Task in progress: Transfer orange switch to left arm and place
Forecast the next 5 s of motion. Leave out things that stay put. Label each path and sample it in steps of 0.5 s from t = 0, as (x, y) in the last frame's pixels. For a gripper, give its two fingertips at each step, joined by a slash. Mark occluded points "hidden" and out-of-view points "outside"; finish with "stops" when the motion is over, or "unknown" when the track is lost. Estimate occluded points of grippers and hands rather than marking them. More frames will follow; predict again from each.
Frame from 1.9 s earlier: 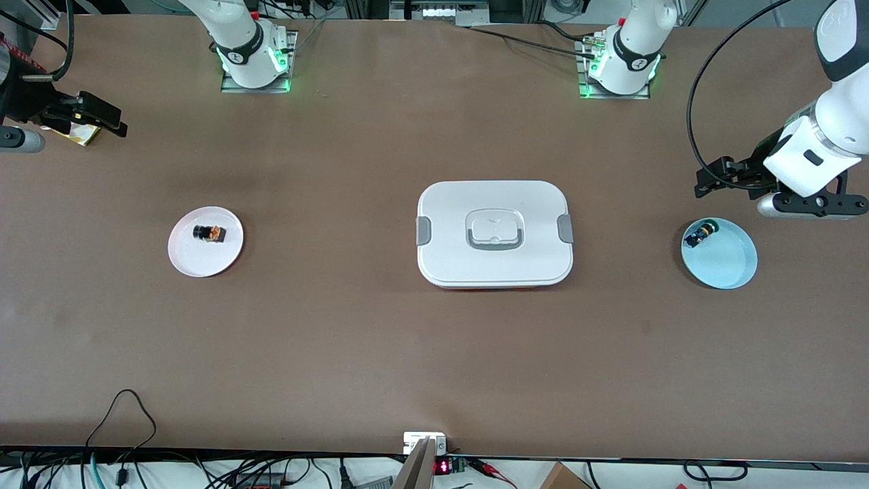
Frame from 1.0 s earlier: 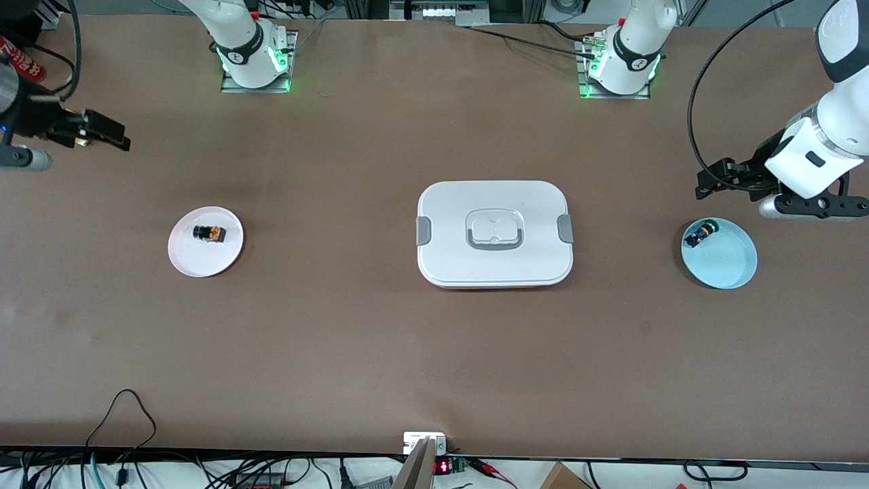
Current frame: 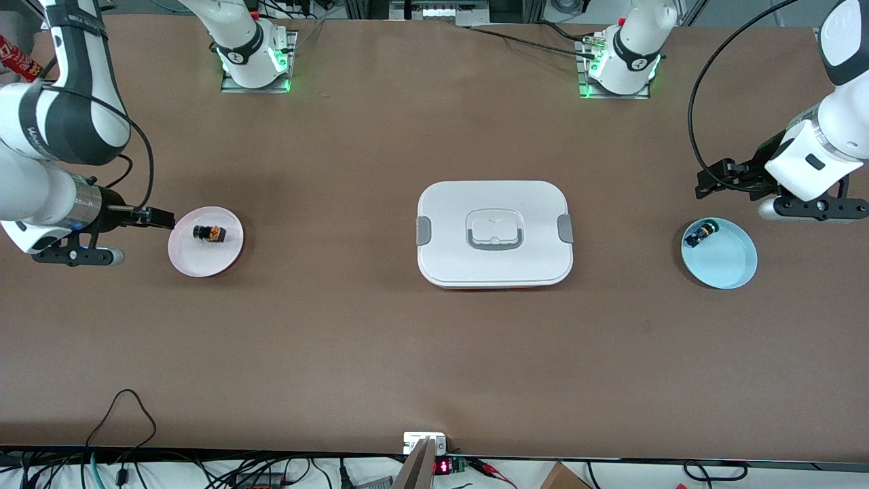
robot's right gripper: (127, 222)/(170, 224) (145, 233)/(186, 235) (162, 238)/(200, 240) (171, 237)/(208, 239) (182, 233)/(218, 235) (188, 231)/(223, 233) (189, 234)/(223, 236) (191, 232)/(225, 234) (192, 232)/(225, 234) (197, 234)/(223, 234) (195, 243)/(222, 240)

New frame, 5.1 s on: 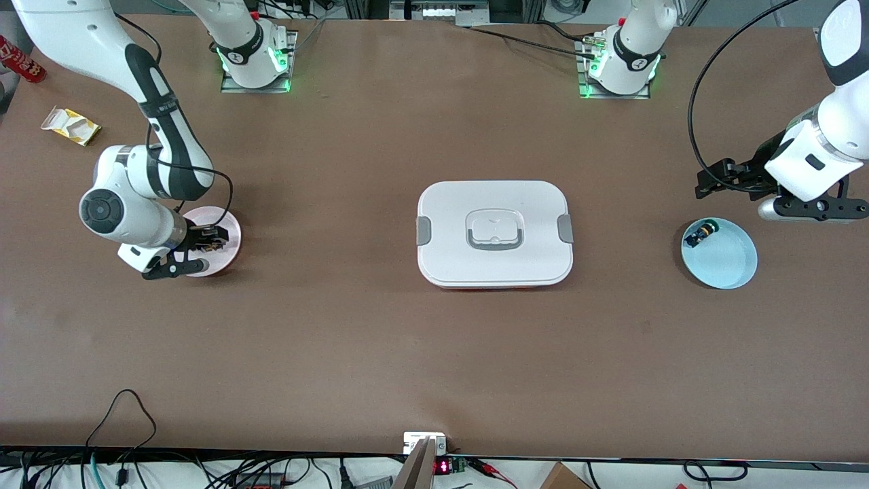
orange and black switch: (209, 236) (206, 244) (238, 241) (302, 228) (365, 188) (416, 160) (442, 153) (458, 152) stops
robot's left gripper: (698, 194)/(747, 196) (698, 194)/(747, 196) (698, 193)/(747, 196) (674, 163)/(721, 169) (633, 155)/(668, 165) (595, 153)/(612, 162) (550, 139)/(556, 160) (474, 124)/(483, 149) (466, 134)/(469, 155) (451, 138)/(454, 151) (450, 140)/(453, 150)
robot's right gripper: (193, 247)/(221, 242) (192, 254)/(220, 242) (228, 263)/(248, 236) (303, 247)/(314, 209) (374, 208)/(378, 167) (426, 183)/(427, 139) (453, 174)/(451, 132) (469, 172)/(467, 130) stops

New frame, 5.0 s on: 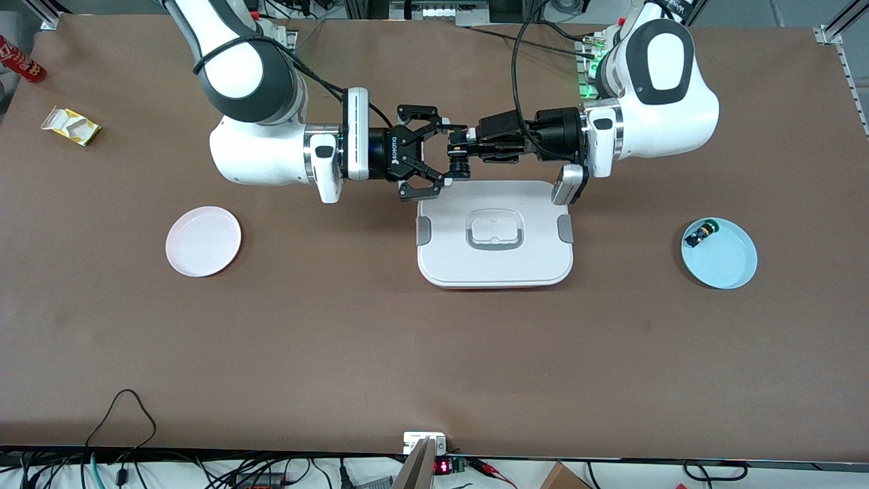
orange and black switch: (458, 152) (458, 152) (459, 155) (468, 164) (515, 180) (568, 196) (596, 205) hidden (720, 261) stops
robot's left gripper: (450, 140)/(453, 150) (449, 139)/(452, 150) (450, 141)/(453, 152) (459, 149)/(467, 162) (492, 159)/(504, 173) (555, 176)/(568, 191) (633, 200)/(641, 217) (701, 232)/(705, 250) (728, 254)/(729, 270) stops
robot's right gripper: (469, 173)/(467, 131) (465, 178)/(463, 122) (457, 185)/(456, 128) (414, 193)/(408, 137) (341, 196)/(329, 141) (331, 195)/(327, 147) (317, 216)/(327, 185) (289, 205)/(313, 194) (213, 191)/(253, 184) (109, 206)/(162, 206) (80, 200)/(134, 202)

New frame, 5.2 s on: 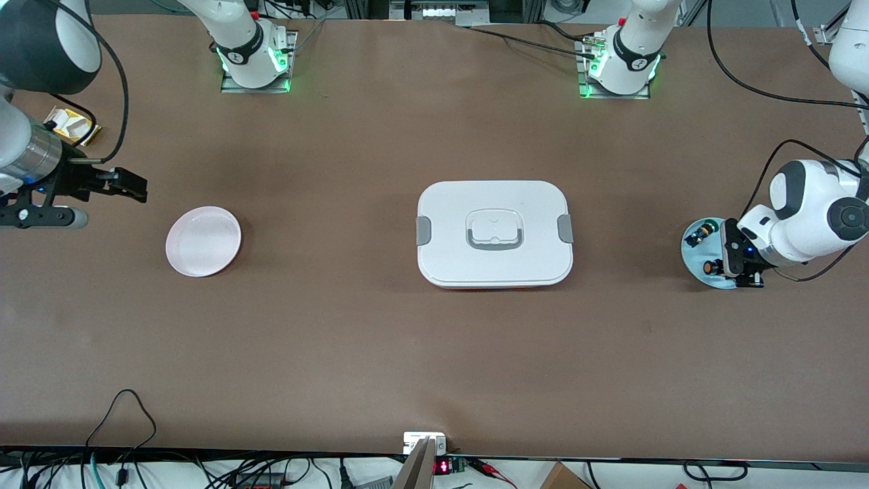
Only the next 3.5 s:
robot's left gripper: (726, 256)/(729, 279) (730, 249)/(733, 284) (726, 228)/(733, 268) (700, 200)/(722, 237) (679, 189)/(717, 214) (683, 192)/(734, 194) (694, 176)/(747, 175) (698, 171)/(750, 168)
robot's right gripper: (90, 196)/(142, 198) (85, 181)/(138, 182) stops

